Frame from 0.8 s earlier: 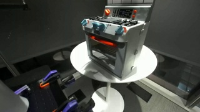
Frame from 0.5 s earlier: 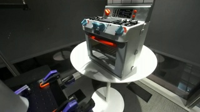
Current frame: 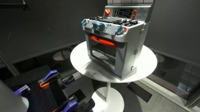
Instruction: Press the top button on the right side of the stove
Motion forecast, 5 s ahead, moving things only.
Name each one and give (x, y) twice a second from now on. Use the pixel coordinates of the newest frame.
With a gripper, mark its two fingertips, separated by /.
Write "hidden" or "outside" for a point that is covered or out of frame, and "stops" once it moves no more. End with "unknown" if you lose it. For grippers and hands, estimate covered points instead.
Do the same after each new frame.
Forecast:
black robot gripper: outside outside outside outside (126, 1)/(141, 0) outside (130, 2)/(145, 1) (131, 8)/(146, 6) (132, 10)/(146, 8) (132, 12)/(146, 10) (133, 13)/(147, 12)

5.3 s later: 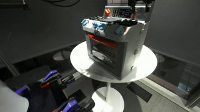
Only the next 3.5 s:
black robot gripper: (134, 14)/(147, 12) (133, 14)/(147, 12) (131, 14)/(145, 13) (127, 15)/(141, 14) (119, 13)/(134, 12) (109, 11)/(124, 11) (100, 11)/(115, 11) (97, 11)/(111, 11)

